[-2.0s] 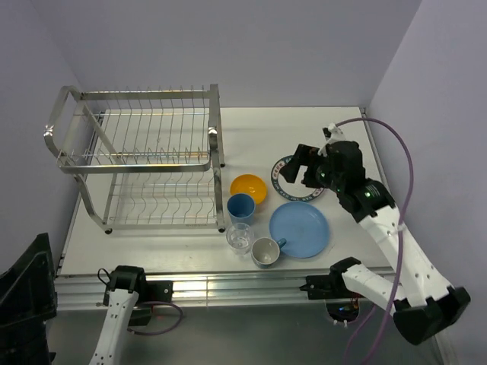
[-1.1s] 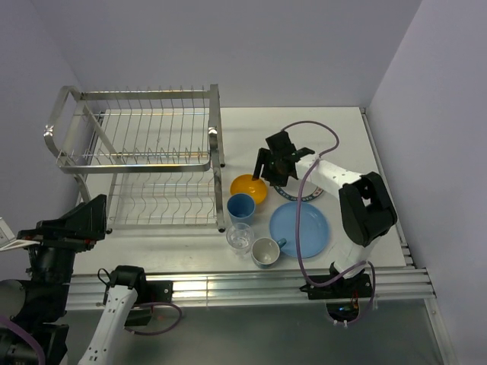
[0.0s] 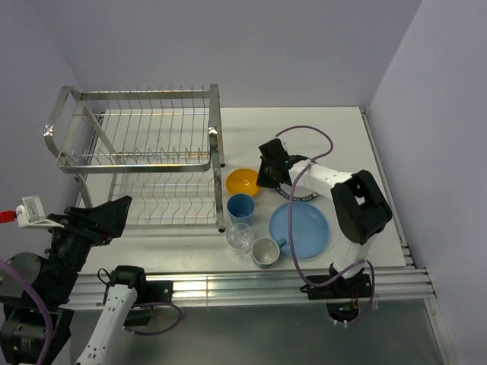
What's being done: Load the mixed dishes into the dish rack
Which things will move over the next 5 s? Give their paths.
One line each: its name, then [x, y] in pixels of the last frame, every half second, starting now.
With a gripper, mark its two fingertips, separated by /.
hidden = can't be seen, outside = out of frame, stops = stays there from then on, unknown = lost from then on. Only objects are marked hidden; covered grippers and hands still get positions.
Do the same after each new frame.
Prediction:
yellow bowl: [243, 183] [268, 144] [281, 154] [279, 148] [281, 159] [283, 183] [286, 195] [275, 203] [239, 199] [206, 212] [183, 220]
robot's left gripper: [112, 201]/[128, 195] [136, 197]/[148, 195] [135, 123]/[152, 126] [206, 79]/[227, 102] [258, 164]/[272, 196] [276, 196]/[284, 229] [280, 196]/[287, 221] [288, 217]/[288, 220] [258, 221]/[260, 224] [214, 225]/[216, 227] [194, 232]/[196, 233]
robot's right gripper: [260, 184]/[260, 184] [287, 146]/[287, 146] [302, 156]/[302, 156] [299, 150]/[299, 150] [299, 160]/[299, 160] [303, 183]/[303, 183] [306, 192]/[306, 192] [303, 196]/[309, 196] [307, 181]/[332, 185] [306, 184]/[331, 188] [301, 187]/[326, 190]

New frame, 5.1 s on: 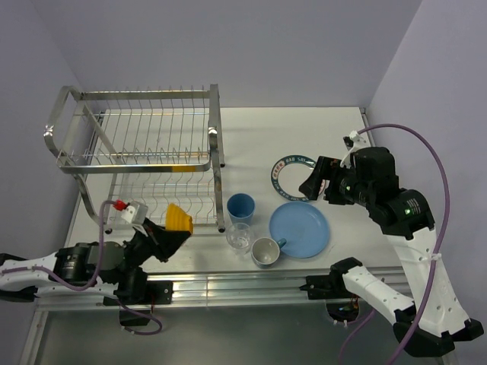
yellow bowl: [178, 221] [170, 222] [179, 207] [208, 193] [246, 176] [249, 175] [205, 203] [187, 213] [176, 215] [177, 210] [175, 199]
robot's left gripper: [188, 230]/[189, 231] [178, 223]/[180, 223] [188, 219]/[190, 220] [216, 195]/[219, 197] [263, 181]/[265, 184] [259, 201]/[260, 203] [222, 218]/[223, 220] [192, 215]/[193, 216] [185, 215]/[186, 215] [187, 208]/[189, 207] [180, 192]/[181, 192]
robot's right gripper: [301, 187]/[325, 191] [298, 189]/[322, 192] [295, 190]/[318, 193] [295, 190]/[318, 193] [297, 191]/[319, 194] [297, 196]/[319, 200] [294, 198]/[316, 202] [292, 201]/[314, 204] [291, 201]/[313, 204] [291, 204]/[313, 207] [292, 206]/[314, 209]

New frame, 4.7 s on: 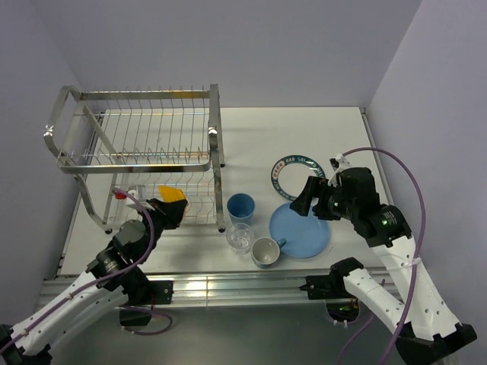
yellow bowl: [174, 202] [175, 197] [177, 192] [183, 185] [189, 176] [194, 171] [197, 167] [201, 165] [201, 166] [201, 162] [203, 161]
robot's left gripper: [183, 200]/[185, 200] [185, 193]/[186, 193] [184, 188]/[185, 188] [191, 181]/[192, 181] [195, 171]/[195, 171] [199, 166]/[199, 165] [201, 165]/[201, 164] [203, 158]/[206, 158] [205, 161]/[206, 161] [206, 160]/[206, 160] [205, 157]/[205, 157]

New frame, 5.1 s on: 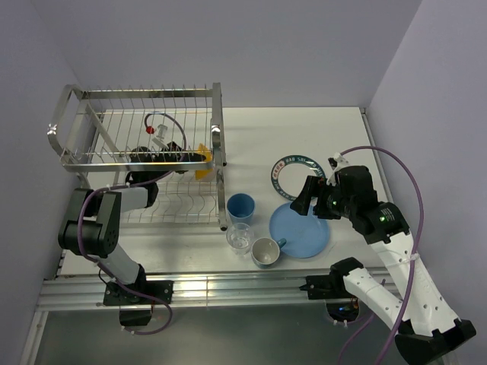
blue plastic cup: [241, 209] [241, 209] [241, 209] [241, 209] [241, 209] [241, 209] [241, 209] [241, 209] [242, 206] [248, 199] [242, 197]
robot's left gripper: [205, 158]/[205, 158] [204, 160]/[205, 160] [204, 163]/[205, 163] [201, 169]/[206, 166] [198, 176]/[203, 173] [196, 195]/[199, 192] [191, 197]/[195, 193] [186, 208]/[191, 204] [186, 216]/[190, 212] [178, 212]/[181, 209] [155, 204]/[159, 204]
robot's right gripper: [292, 205]/[314, 208] [292, 203]/[314, 206] [292, 203]/[314, 206] [286, 200]/[307, 204] [266, 197]/[287, 199] [253, 198]/[273, 198] [247, 202]/[262, 202] [246, 204]/[254, 203] [255, 202]/[255, 202] [263, 195]/[263, 195] [255, 190]/[255, 190]

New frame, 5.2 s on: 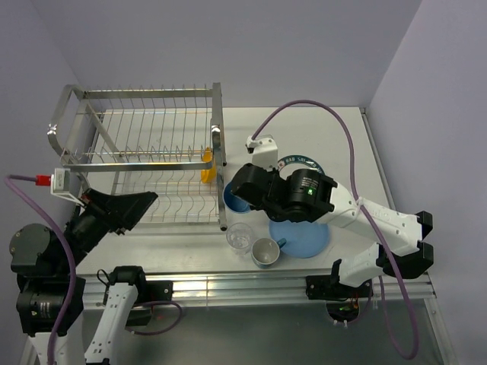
blue plastic cup: [239, 197] [242, 181] [263, 167] [278, 164] [284, 166] [292, 167] [281, 168] [249, 145] [237, 153] [220, 153] [216, 142]
robot's left gripper: [151, 193]/[155, 192] [139, 150]/[144, 148] [178, 84]/[183, 81] [252, 127]/[261, 128] [268, 152]/[281, 154] [272, 160]/[281, 163] [265, 159]/[267, 159] [224, 133]/[224, 133] [209, 137]/[209, 137] [190, 134]/[190, 134] [183, 121]/[190, 134]
robot's right gripper: [256, 190]/[256, 190] [257, 174]/[257, 174] [284, 161]/[284, 161] [298, 160]/[298, 160] [303, 162]/[303, 162] [308, 163]/[308, 163] [292, 165]/[310, 163] [303, 164]/[324, 158] [273, 144]/[275, 146] [249, 136]/[245, 143] [237, 131]/[233, 134]

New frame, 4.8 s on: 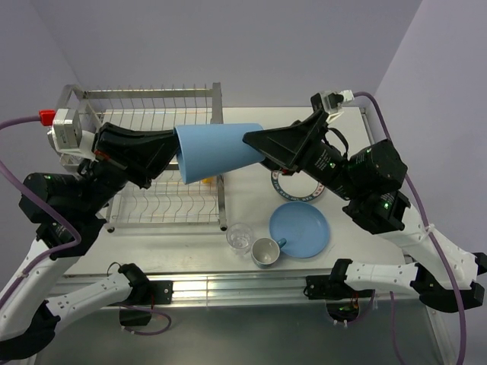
blue plastic cup: [218, 151] [210, 122] [170, 86] [179, 101] [185, 109] stops
robot's left gripper: [187, 131]/[187, 132] [155, 129]/[175, 133] [118, 152]/[139, 152] [134, 167]/[156, 167] [142, 172]/[164, 173] [146, 174]/[168, 175] [149, 177]/[171, 177] [153, 179]/[176, 180] [182, 199]/[201, 201] [216, 226]/[235, 232] [219, 239]/[241, 241]
robot's right gripper: [245, 135]/[238, 140] [232, 109]/[240, 107] [170, 80]/[196, 67] [171, 101]/[194, 82] [178, 111]/[198, 90] [179, 113]/[199, 93] [182, 108]/[203, 89] [180, 112]/[205, 87] [182, 109]/[208, 86] [245, 105]/[281, 92] [289, 167]/[318, 162]

